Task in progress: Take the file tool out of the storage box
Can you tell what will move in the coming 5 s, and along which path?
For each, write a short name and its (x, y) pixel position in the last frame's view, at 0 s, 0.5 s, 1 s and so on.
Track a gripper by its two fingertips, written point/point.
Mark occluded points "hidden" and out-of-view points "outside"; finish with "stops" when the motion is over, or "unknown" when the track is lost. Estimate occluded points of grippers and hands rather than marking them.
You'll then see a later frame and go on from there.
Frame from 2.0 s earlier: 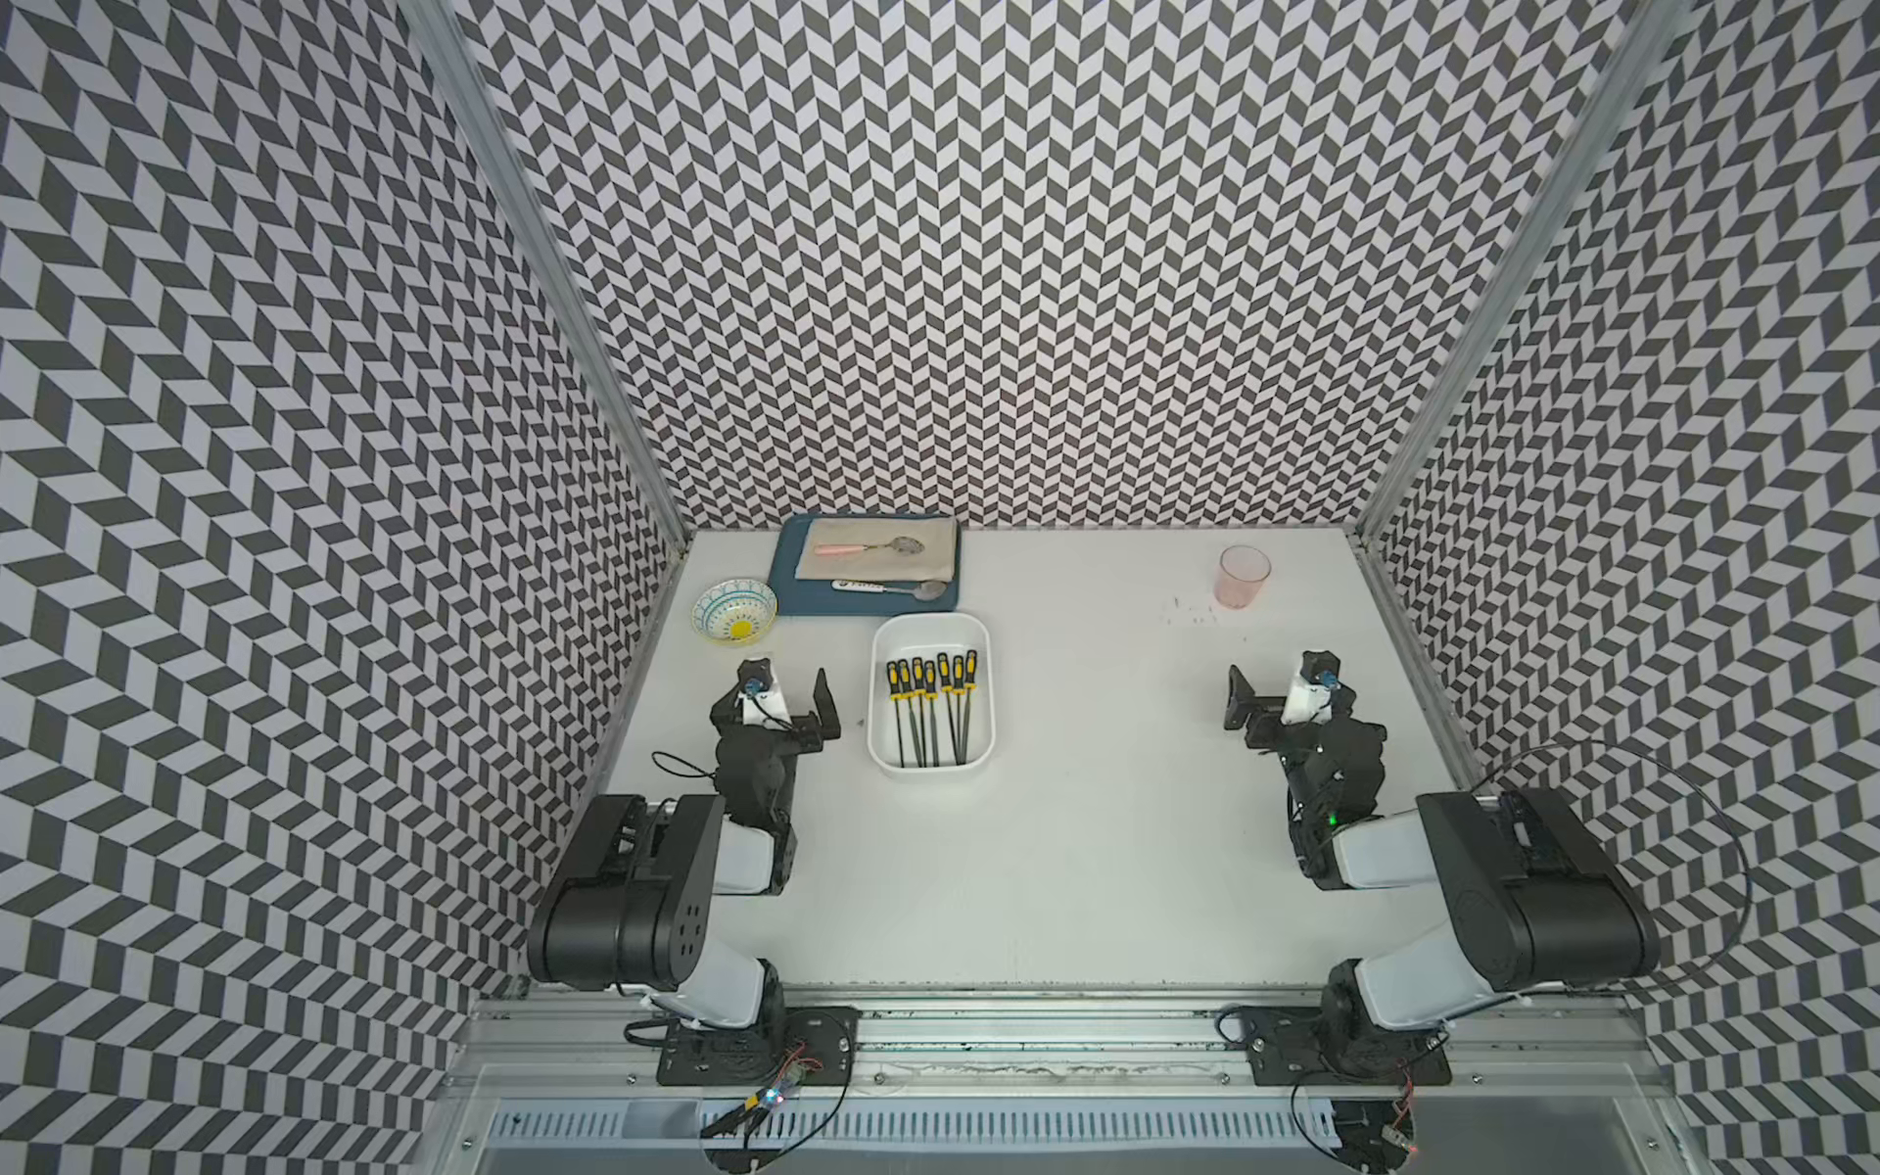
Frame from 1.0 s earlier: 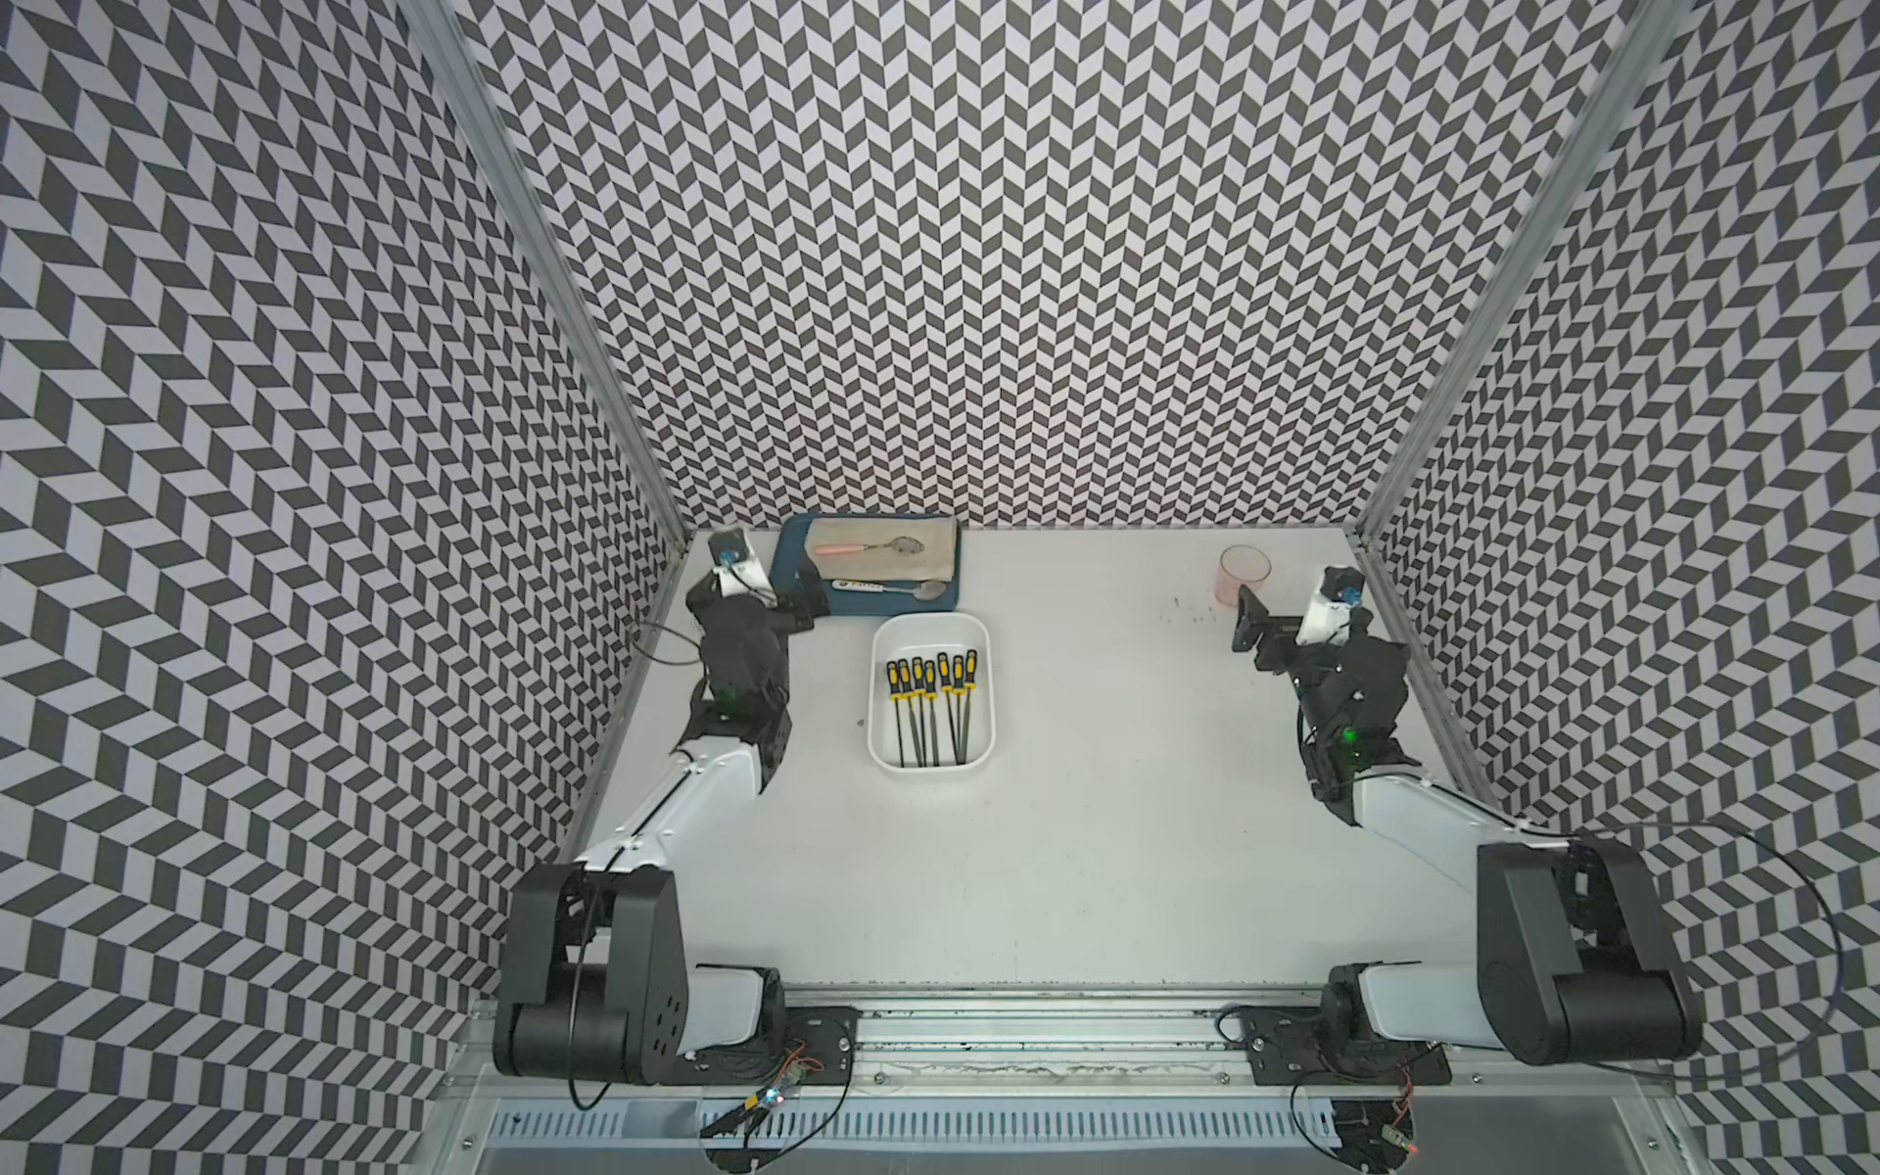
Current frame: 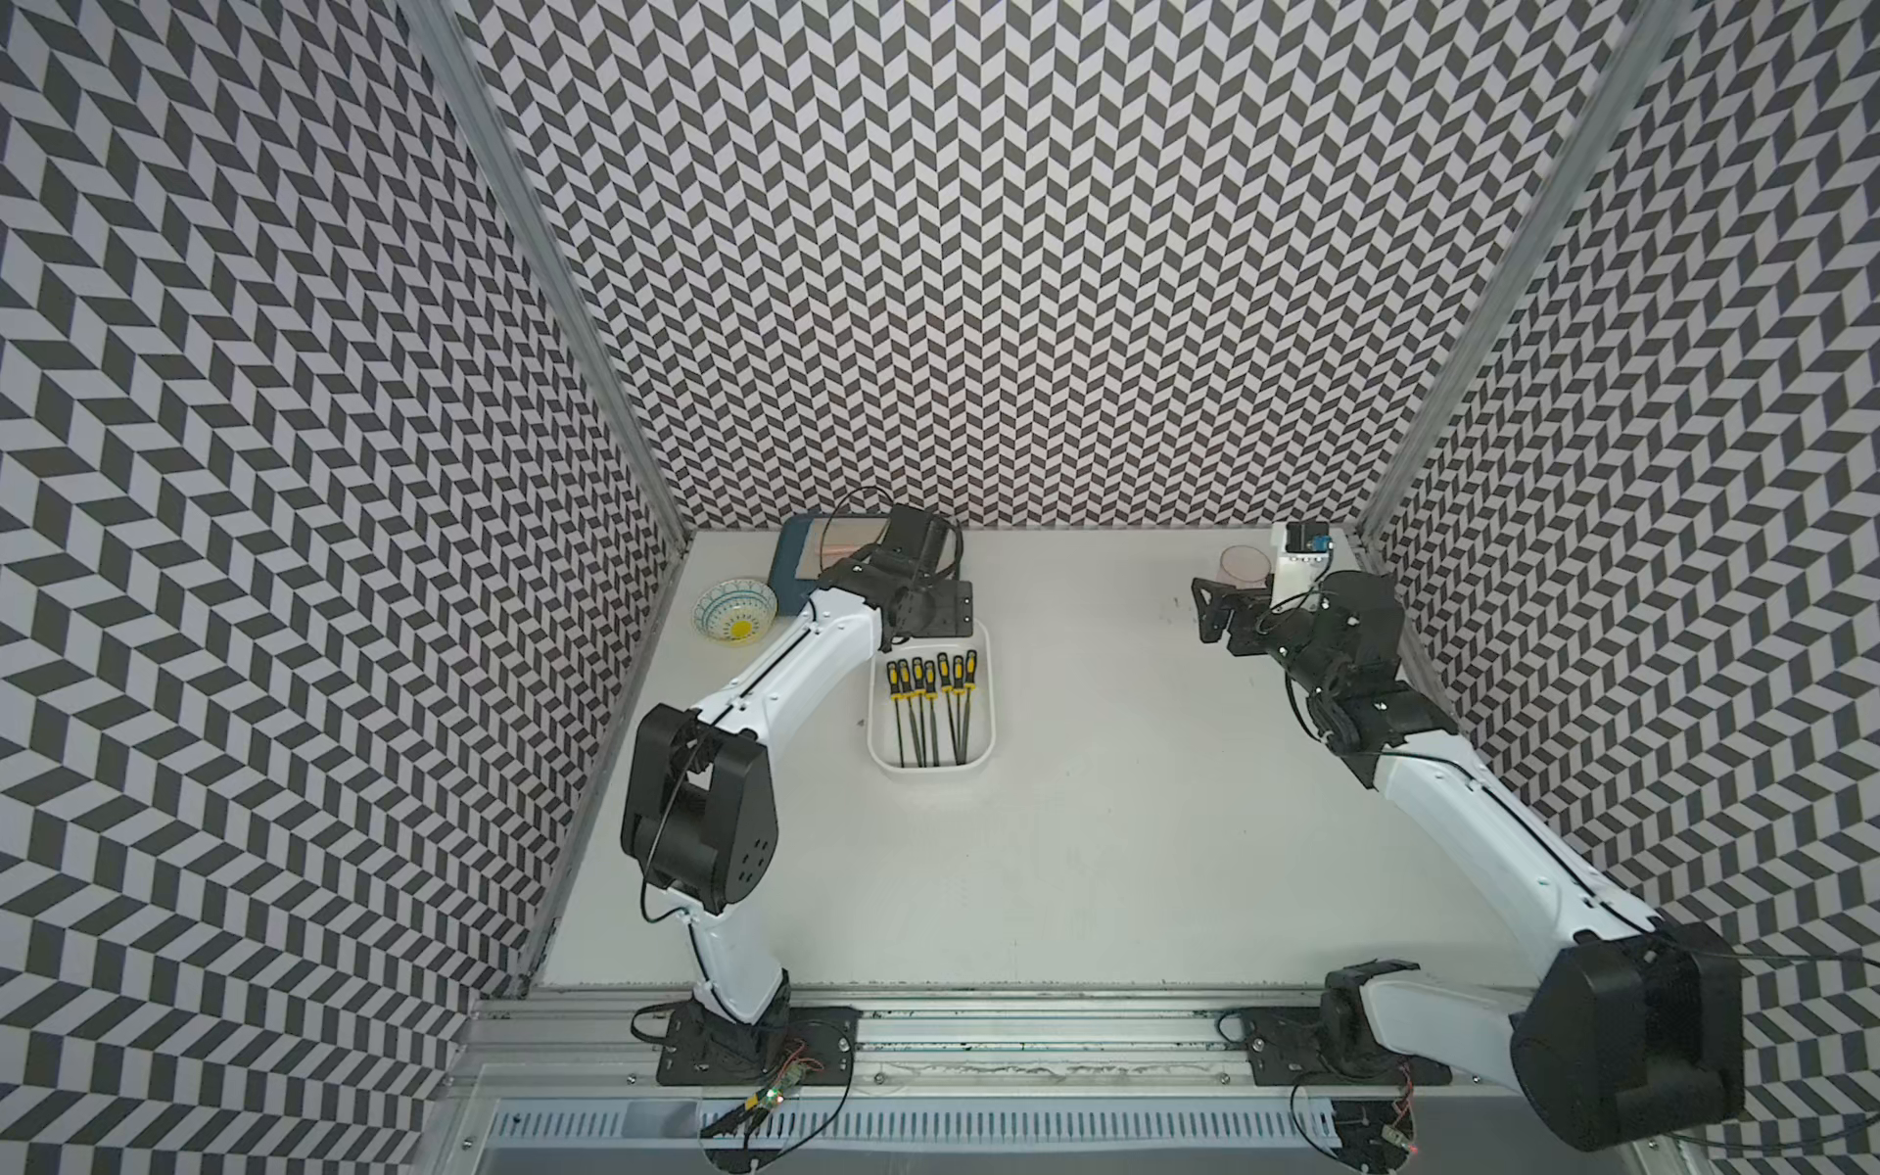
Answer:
file with yellow-black handle: (949, 708) (949, 708) (949, 708) (949, 708) (949, 708) (949, 708) (953, 692) (960, 666) (967, 639) (993, 649) (1033, 683)
left gripper: (922, 626)/(969, 626) (937, 649)/(972, 649) (937, 655)/(963, 655) (937, 664)/(958, 664) (937, 667)/(955, 667) (937, 669)/(952, 669) (941, 653)/(956, 653) (948, 624)/(963, 624) (955, 596)/(970, 596) (982, 606)/(997, 606) (1023, 641)/(1038, 641)
right gripper: (1193, 582)/(1237, 579) (1187, 605)/(1219, 599) (1184, 611)/(1213, 605) (1184, 617)/(1210, 611) (1184, 617)/(1210, 611) (1184, 617)/(1210, 611) (1184, 617)/(1211, 612) (1184, 618)/(1212, 613) stops

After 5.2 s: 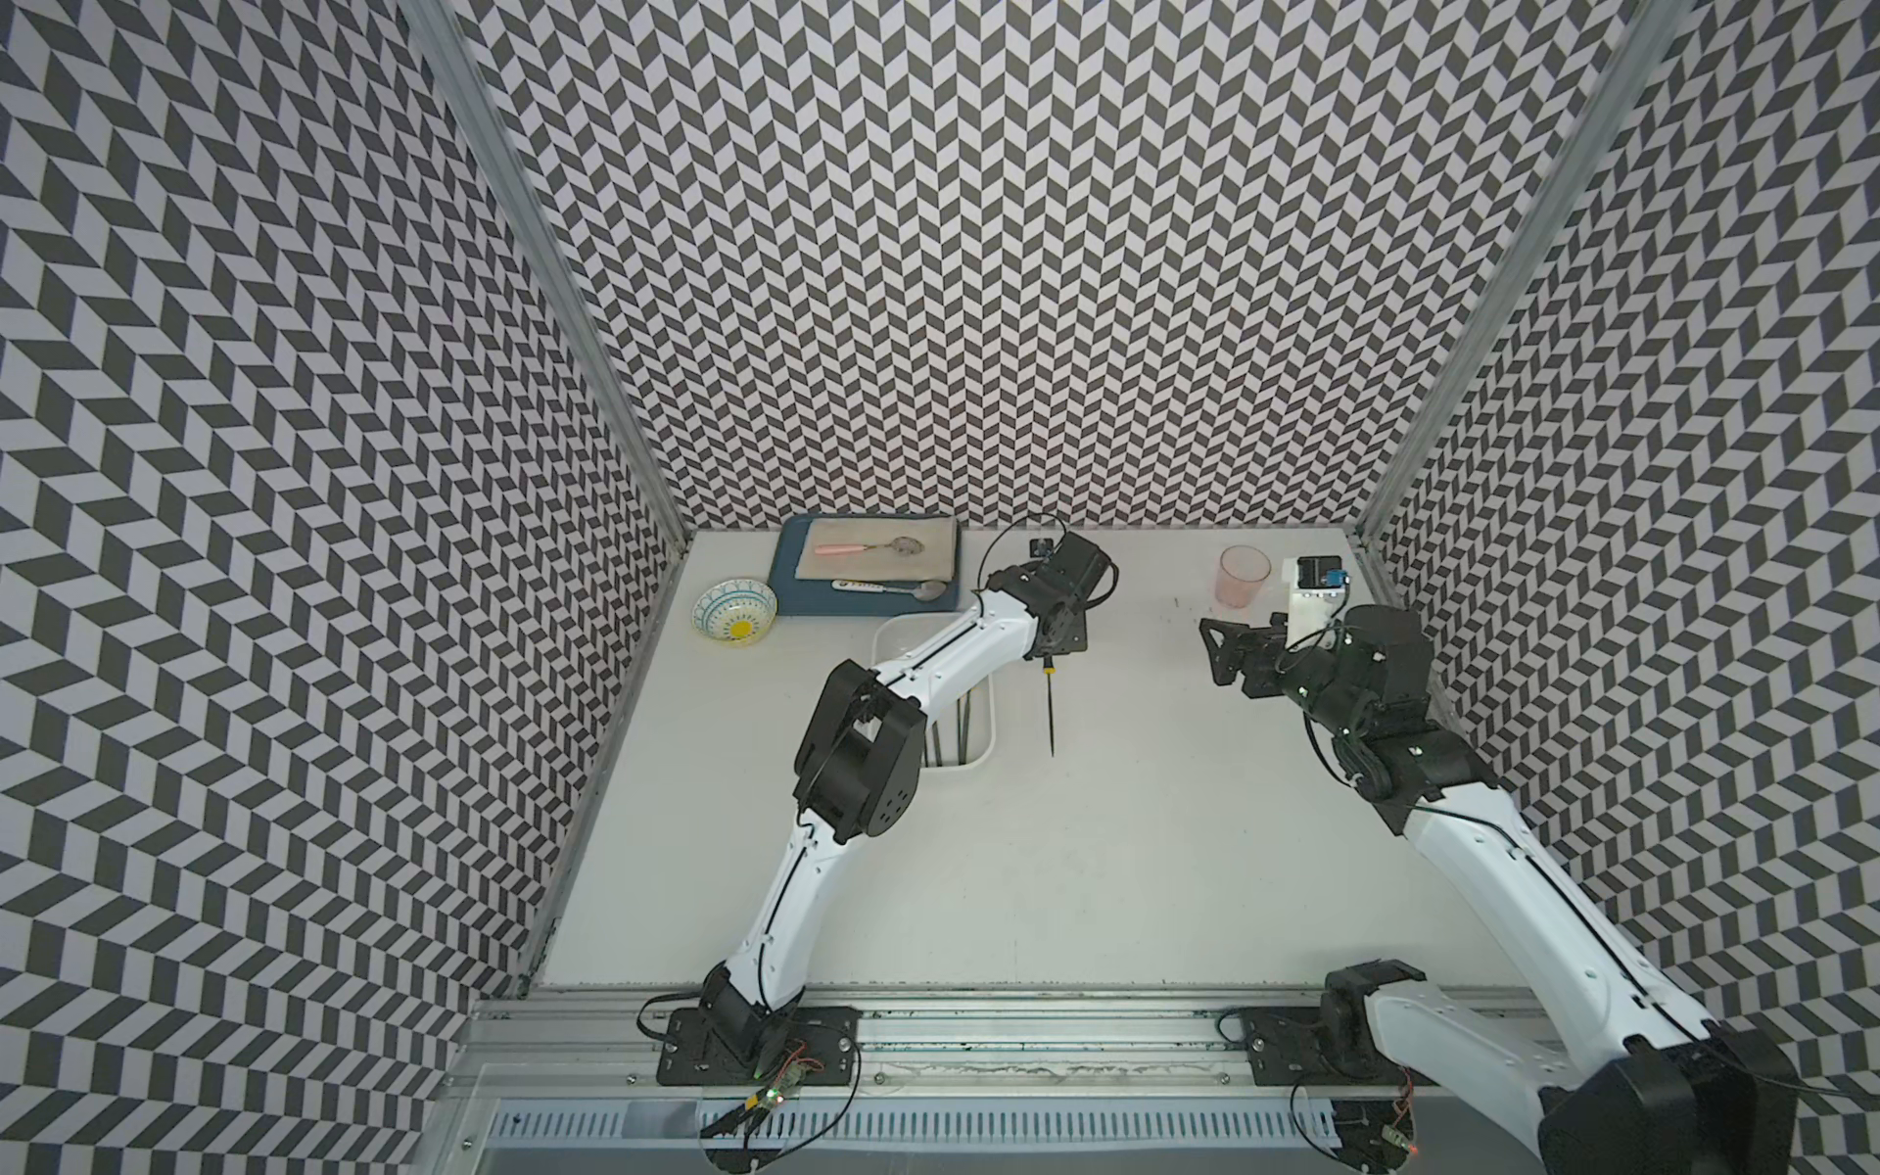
left gripper: (1040, 655)/(1054, 655) (1038, 665)/(1052, 665) (1035, 675)/(1050, 675) (1032, 681)/(1051, 681) (1036, 667)/(1059, 667) (1013, 600)/(1037, 600) (979, 617)/(1002, 617) (943, 658)/(967, 658) (946, 664)/(967, 664) stops

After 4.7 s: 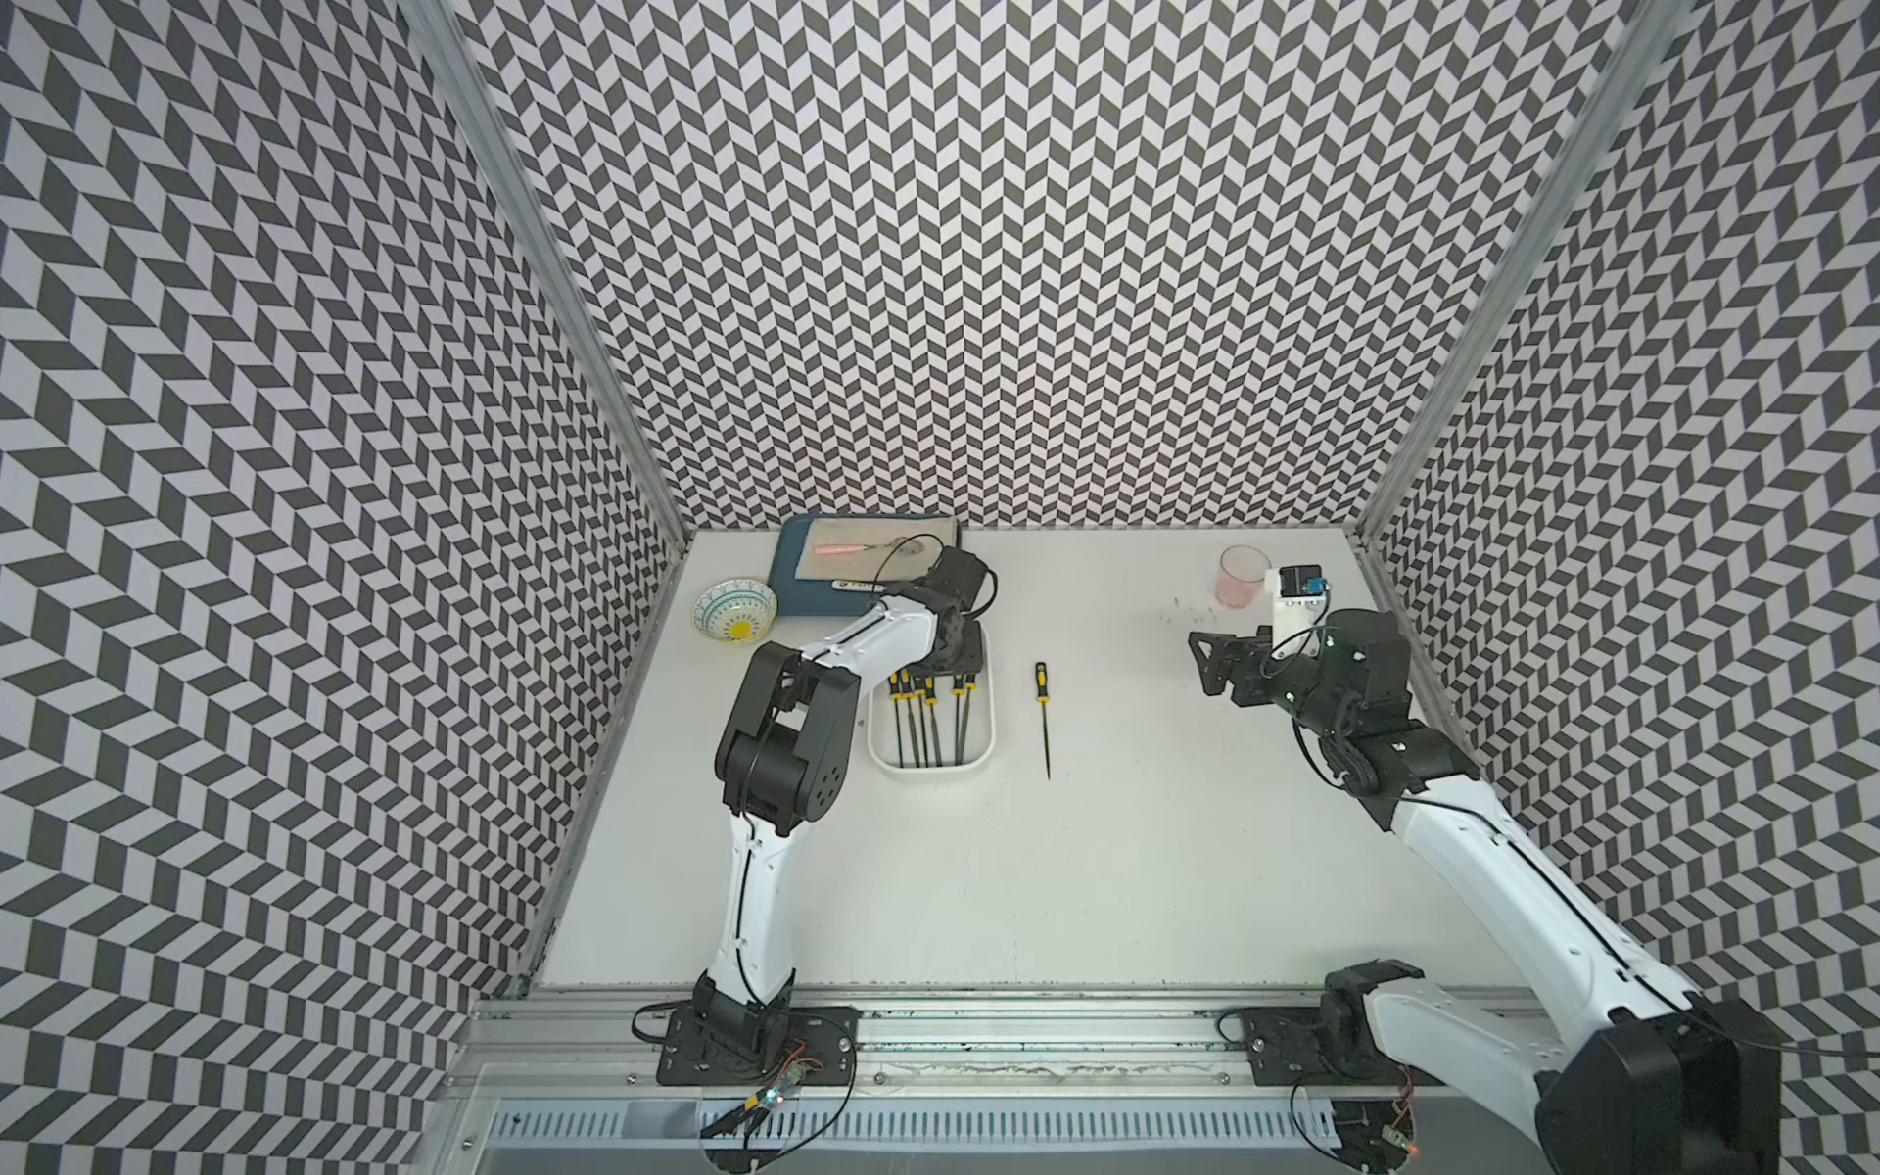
file with yellow-black handle: (958, 708) (958, 708) (958, 708) (958, 708) (960, 708) (963, 695) (1006, 644) (1066, 672) (1080, 702) (1066, 728) (1064, 722)
left gripper: (946, 673)/(967, 673) (947, 675)/(967, 675) (948, 678)/(967, 678) (950, 679)/(967, 679) (953, 679)/(968, 679) (958, 664)/(972, 664) (998, 609)/(1013, 609) (1057, 639)/(1072, 639) (1071, 670)/(1086, 670) (1061, 696)/(1075, 696) (1056, 692)/(1071, 692)

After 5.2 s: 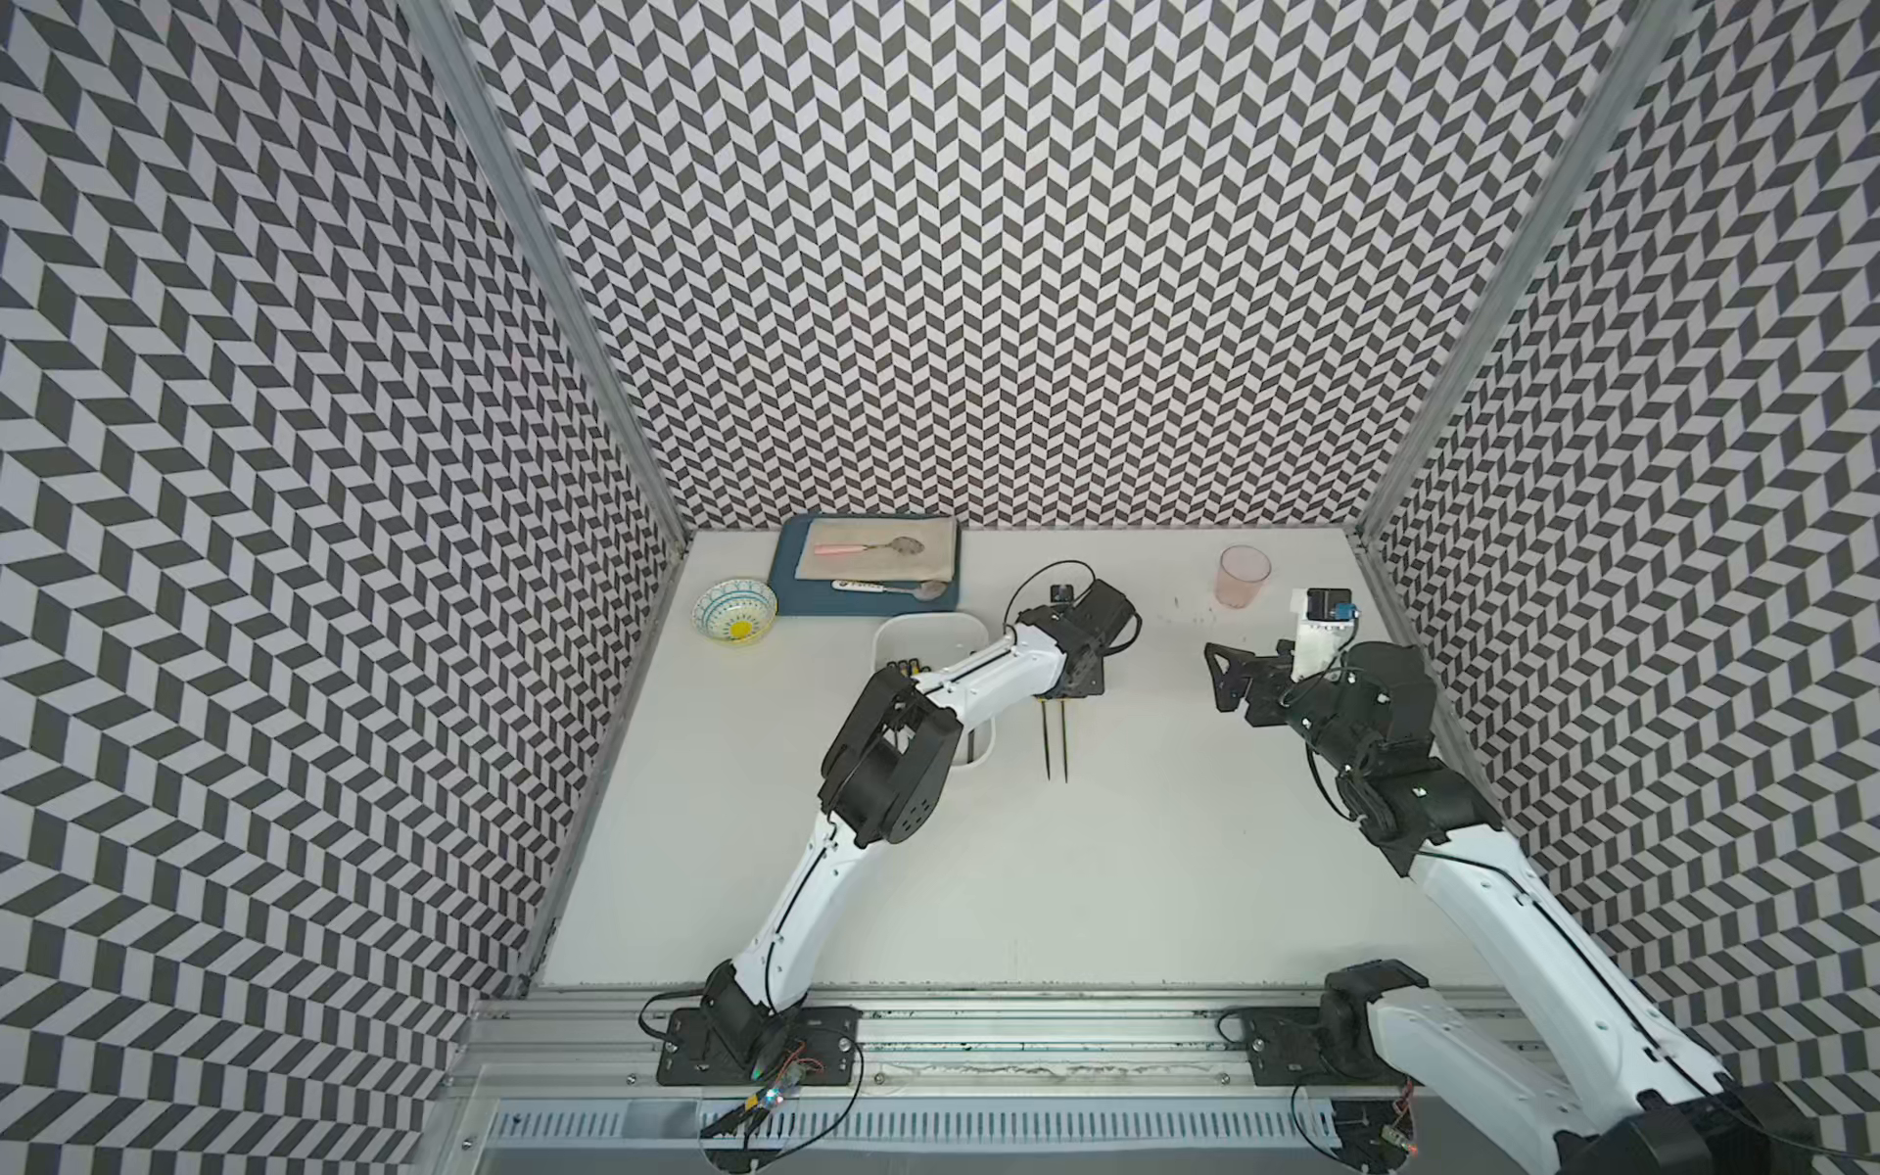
left gripper: (1054, 690)/(1069, 690) (1054, 687)/(1069, 687) (1054, 687)/(1069, 687) (1054, 687)/(1070, 687) (1054, 682)/(1076, 682) (1043, 669)/(1066, 669) (1009, 659)/(1033, 659) (912, 638)/(936, 634) (828, 644)/(850, 635) (813, 656)/(833, 647) (811, 658)/(832, 649)
right gripper: (1204, 646)/(1231, 646) (1203, 648)/(1231, 646) (1202, 649)/(1231, 646) (1202, 649)/(1231, 646) (1202, 649)/(1231, 646) (1202, 648)/(1231, 646) (1200, 647)/(1229, 647) (1098, 643)/(1124, 635) (952, 632)/(974, 621) (904, 647)/(924, 639) (909, 680)/(929, 674)

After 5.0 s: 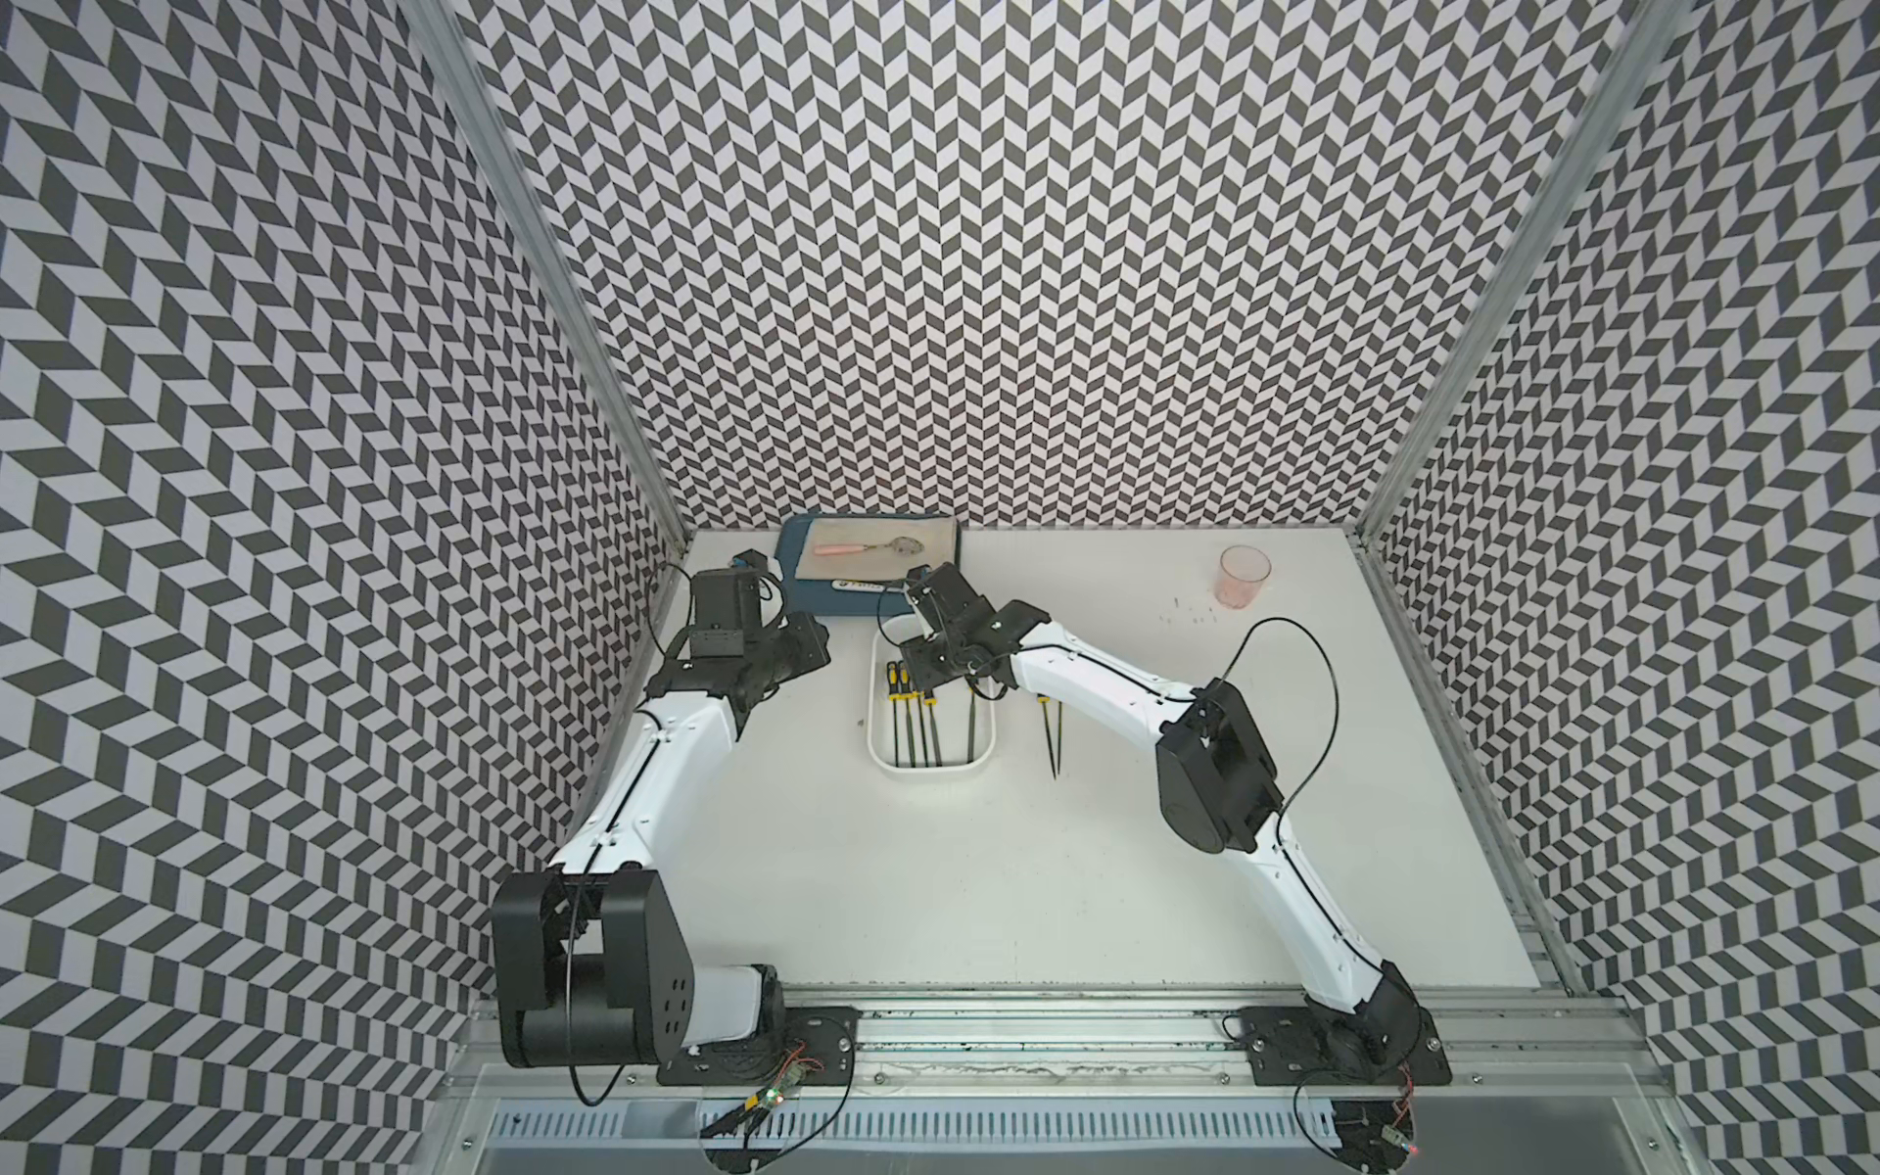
file with yellow-black handle: (931, 711) (931, 711) (931, 711) (931, 711) (934, 710) (949, 708) (949, 708) (938, 676) (1016, 656) (1078, 682) (1093, 715)
right gripper: (908, 679)/(928, 673) (916, 688)/(936, 682) (914, 686)/(935, 680) (917, 690)/(937, 684) (921, 690)/(938, 684) (928, 687)/(943, 681) (928, 684)/(943, 679) (918, 651)/(933, 645) (1002, 627)/(1016, 623) (1065, 653)/(1079, 650) (1078, 686)/(1093, 683)

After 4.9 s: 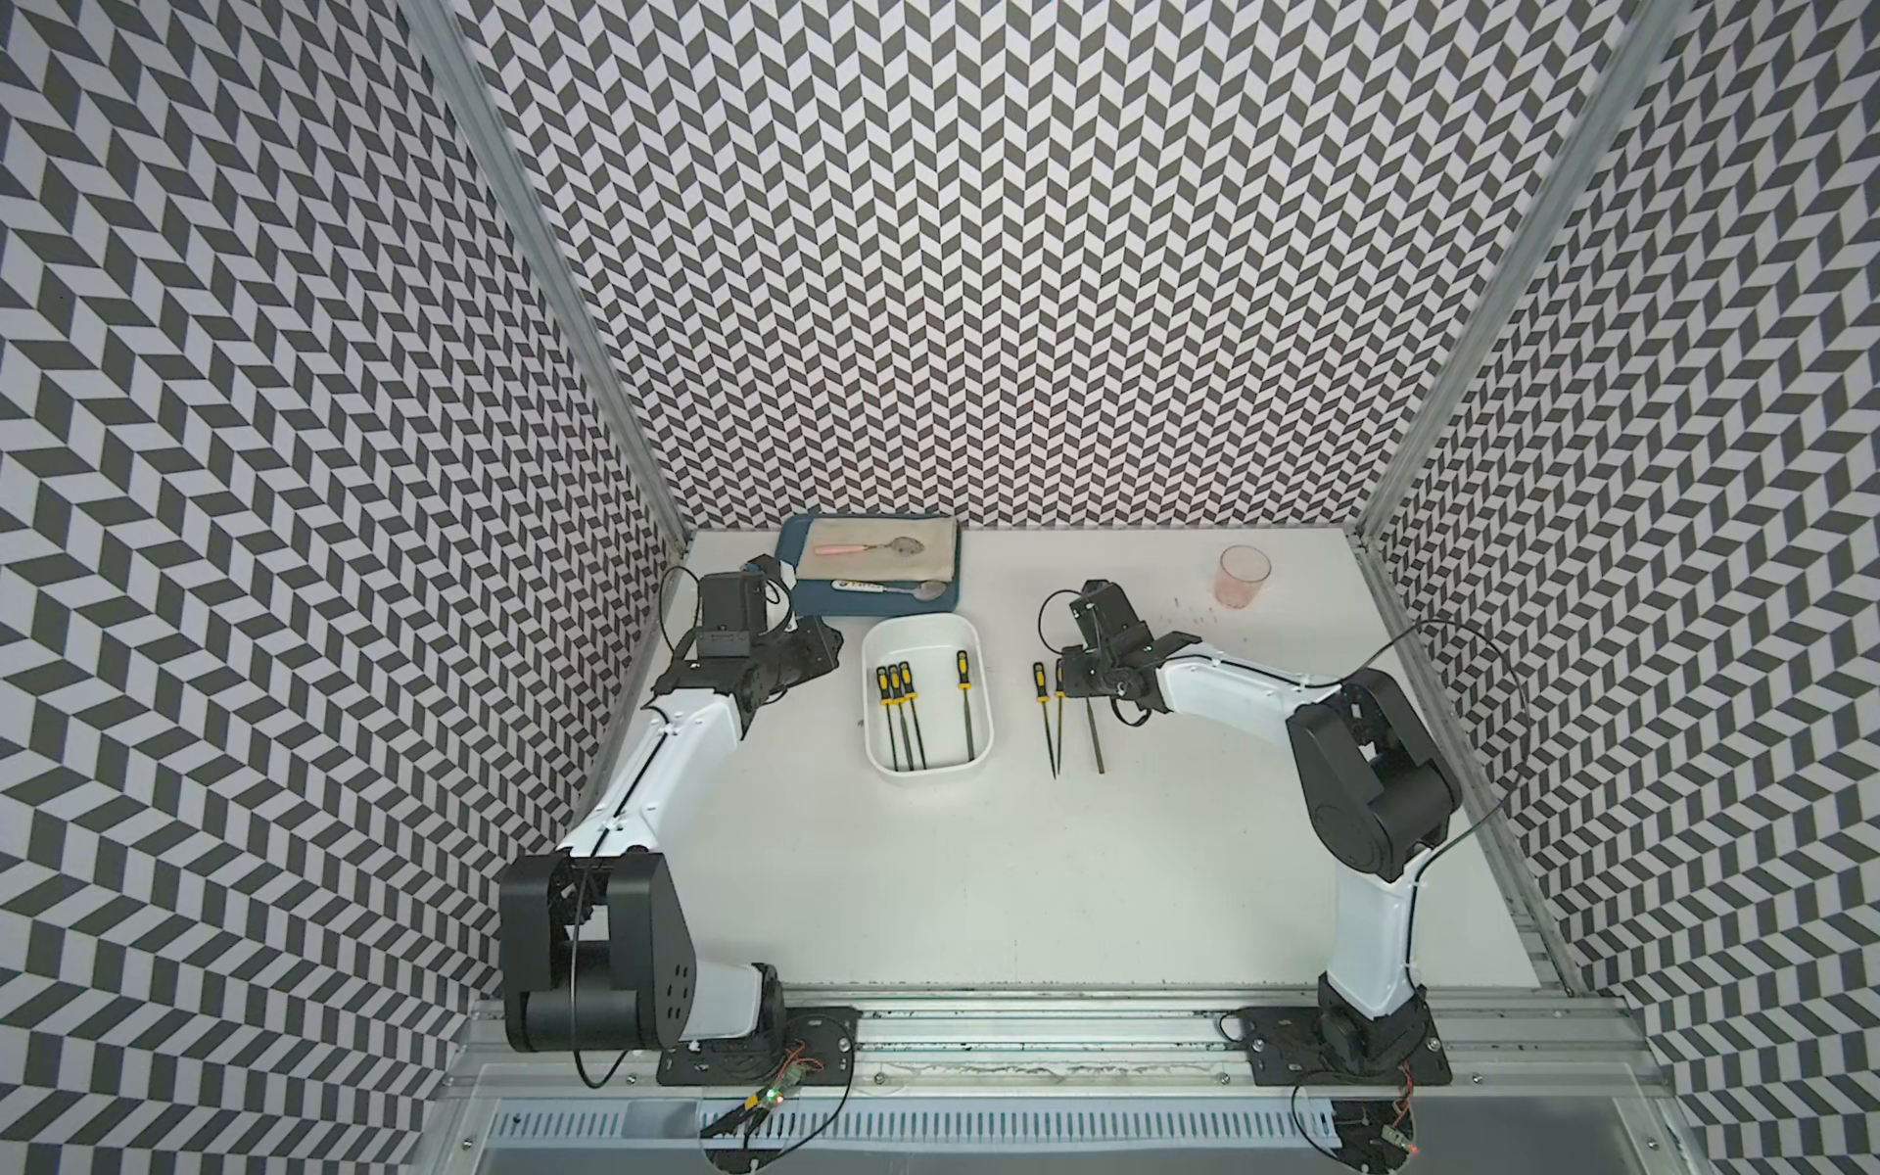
right gripper: (1078, 684)/(1093, 681) (1080, 691)/(1095, 688) (1077, 689)/(1091, 686) (1069, 681)/(1084, 679) (1069, 684)/(1084, 681) (1066, 681)/(1087, 679) (1067, 665)/(1091, 662) (1030, 638)/(1054, 634) (955, 647)/(978, 641) (913, 678)/(934, 672) (893, 690)/(914, 684)

